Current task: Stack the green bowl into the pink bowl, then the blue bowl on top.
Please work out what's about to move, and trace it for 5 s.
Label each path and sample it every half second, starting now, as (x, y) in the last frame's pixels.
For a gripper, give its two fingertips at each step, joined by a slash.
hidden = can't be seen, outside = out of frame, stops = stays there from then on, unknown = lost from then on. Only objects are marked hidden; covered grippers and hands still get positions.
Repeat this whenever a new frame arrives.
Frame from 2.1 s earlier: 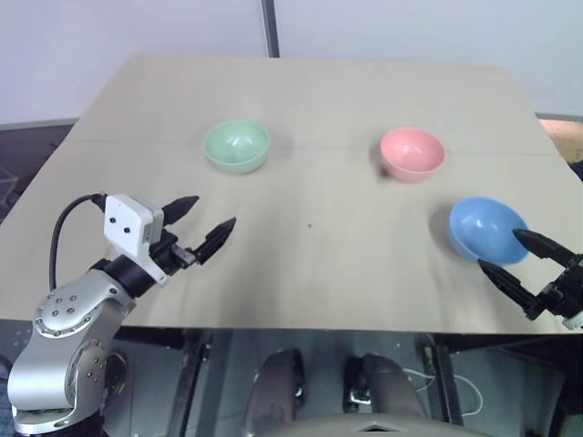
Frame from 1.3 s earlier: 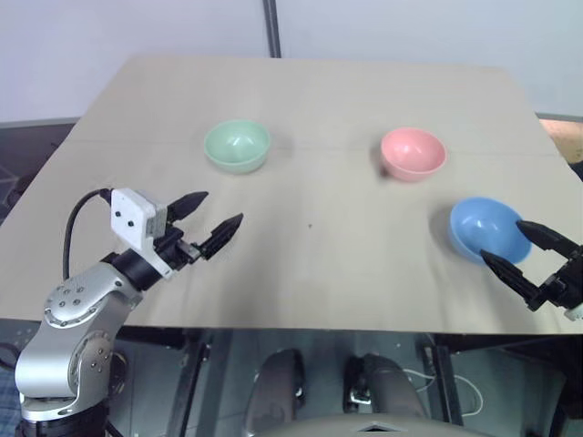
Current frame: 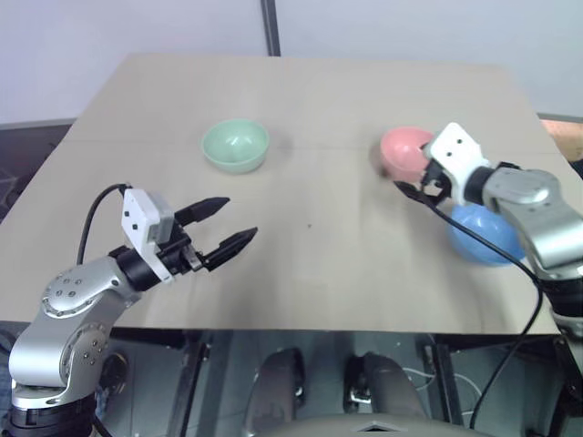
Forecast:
pink bowl: (413, 154) (413, 154) (388, 156) (354, 175) (330, 204) (325, 213) (326, 211) (330, 211) stops
left gripper: (230, 198)/(258, 228) (240, 196)/(266, 227) (243, 198)/(269, 228) (247, 202)/(272, 232) (250, 205)/(275, 235) (252, 207)/(276, 237) (252, 206)/(275, 236) (241, 192)/(268, 218) (233, 165)/(261, 192) (229, 152)/(250, 174) (235, 157)/(249, 173)
right gripper: (420, 147)/(394, 181) (417, 162)/(404, 181) (393, 173)/(386, 185) (363, 194)/(356, 205) (341, 224)/(336, 235) (342, 227)/(338, 243) (361, 202)/(355, 223) (446, 191)/(435, 210) (487, 206)/(475, 224) (484, 215)/(471, 232) (482, 211)/(469, 229)

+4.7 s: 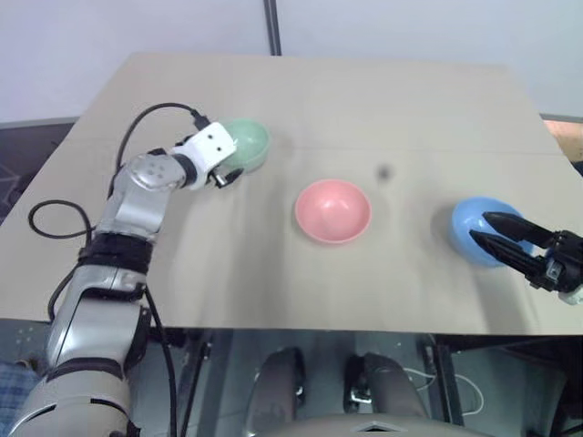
green bowl: (236, 146) (234, 145) (276, 150) (318, 155) (331, 173) (332, 186) (334, 199) stops
blue bowl: (491, 231) (491, 231) (491, 231) (491, 231) (491, 231) (490, 230) (489, 230) (489, 229) (488, 229) (489, 229) (504, 221)
left gripper: (228, 150)/(244, 169) (240, 162)/(252, 176) (269, 170)/(279, 186) (299, 179)/(305, 196) (304, 191)/(304, 209) (292, 188)/(292, 214) (280, 185)/(279, 218) (260, 171)/(260, 208) (236, 152)/(238, 191) (216, 153)/(219, 193) (219, 153)/(220, 193)
right gripper: (482, 214)/(469, 231) (482, 208)/(468, 227) (482, 210)/(468, 228) (483, 212)/(468, 230) (482, 215)/(468, 233) (483, 219)/(469, 235) (484, 223)/(469, 238) (483, 230)/(470, 245) (484, 232)/(471, 247) (445, 208)/(433, 222) (461, 249)/(450, 264)

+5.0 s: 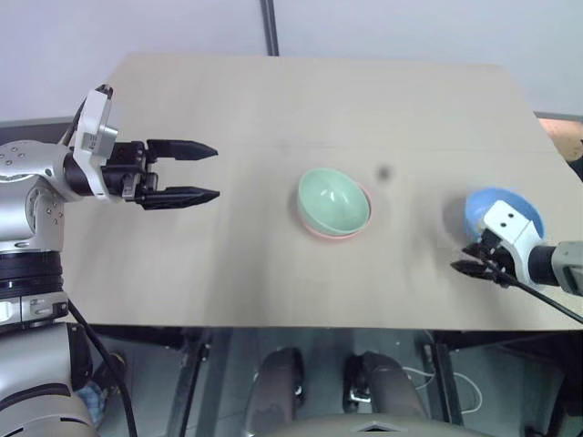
blue bowl: (504, 221) (505, 221) (511, 223) (489, 208) (398, 193) (348, 189) stops
left gripper: (219, 153)/(220, 193) (221, 152)/(223, 192) (224, 154)/(225, 194) (226, 155)/(226, 195) (230, 156)/(231, 196) (233, 157)/(234, 196) (234, 158)/(234, 197) (233, 160)/(234, 199) (221, 176)/(228, 210) (209, 183)/(221, 216) (197, 182)/(214, 214)
right gripper: (461, 249)/(450, 264) (457, 208)/(444, 222) (484, 233)/(472, 248) (472, 228)/(461, 241) (396, 217)/(388, 229) (359, 215)/(354, 231) (370, 214)/(367, 238) (391, 219)/(389, 248) (499, 212)/(489, 237) (549, 214)/(535, 239) (559, 219)/(545, 243)

